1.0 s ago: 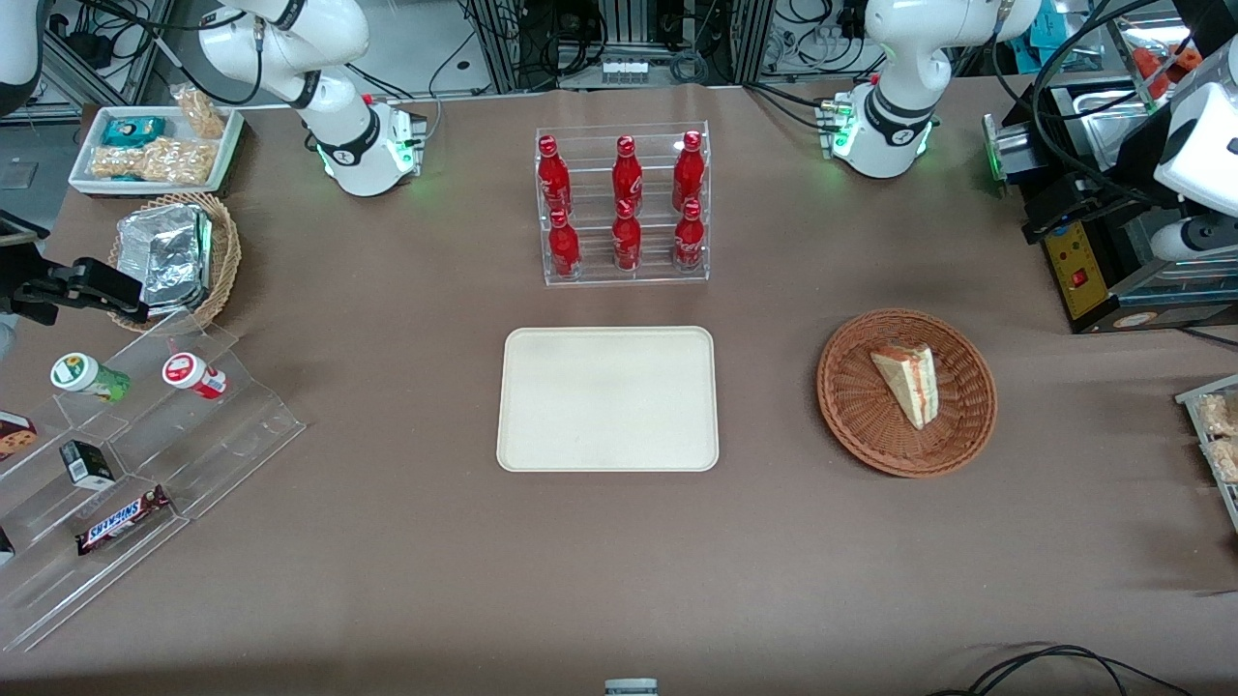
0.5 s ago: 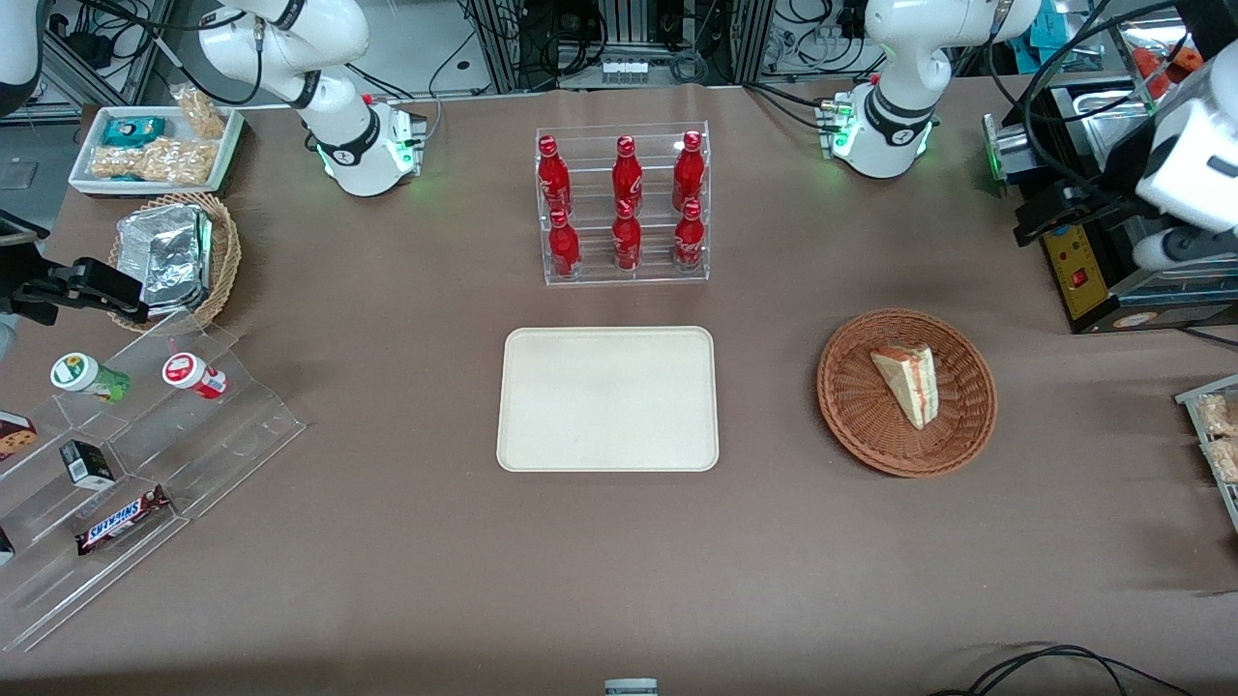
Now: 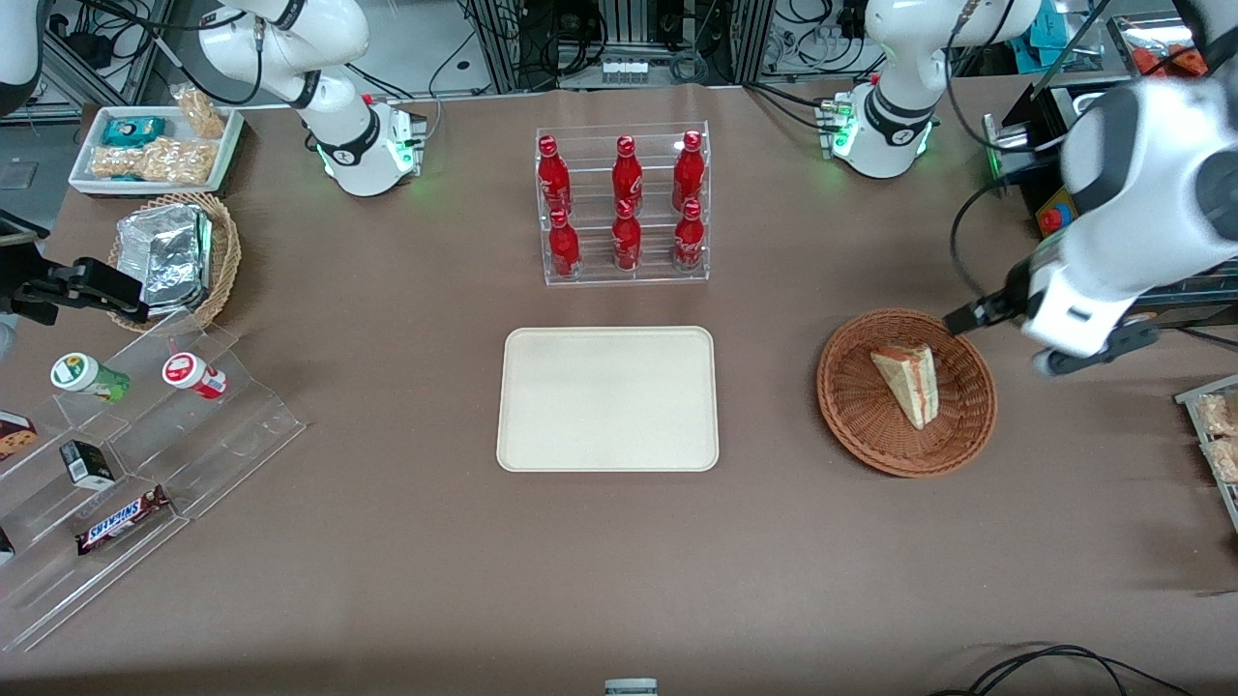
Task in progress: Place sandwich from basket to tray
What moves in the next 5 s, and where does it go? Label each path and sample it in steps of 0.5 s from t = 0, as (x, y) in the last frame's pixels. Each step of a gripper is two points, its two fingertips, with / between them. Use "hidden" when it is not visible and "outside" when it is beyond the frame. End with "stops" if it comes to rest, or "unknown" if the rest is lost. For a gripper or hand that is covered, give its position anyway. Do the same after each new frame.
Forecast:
triangular sandwich: (909, 381) (909, 382) (909, 384) (907, 381) (909, 385) (906, 389) (857, 385) (767, 387) (677, 389) (609, 391) (609, 391)
gripper: (950, 330)/(1010, 309) (905, 386)/(943, 354) (890, 392)/(926, 359) (901, 396)/(939, 362) (891, 386)/(928, 355) (915, 385)/(930, 374) (822, 367)/(831, 364) (643, 363)/(651, 363) (609, 370)/(618, 370) (601, 393)/(642, 385) (759, 401)/(820, 374)

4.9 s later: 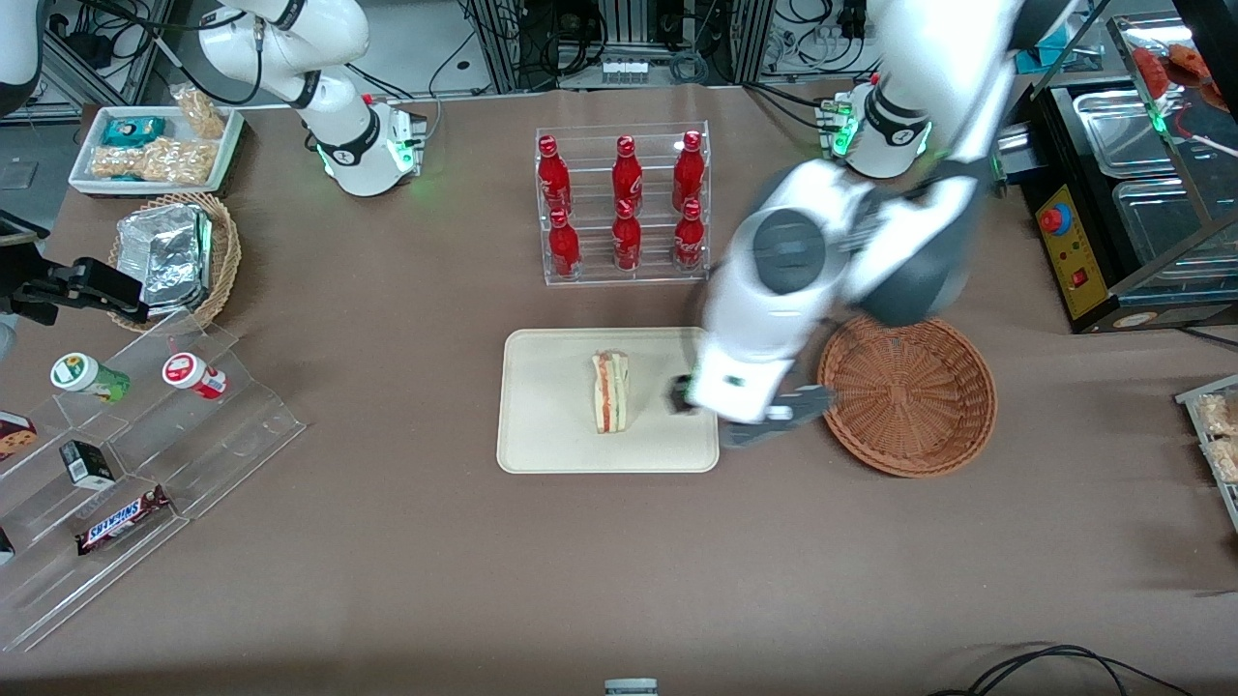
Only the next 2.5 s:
gripper: (693, 408)/(753, 383) (921, 369)/(985, 341) (1041, 301)/(1110, 275) (1016, 276)/(1093, 255) (1004, 250)/(1084, 241) (1008, 245)/(1090, 243)

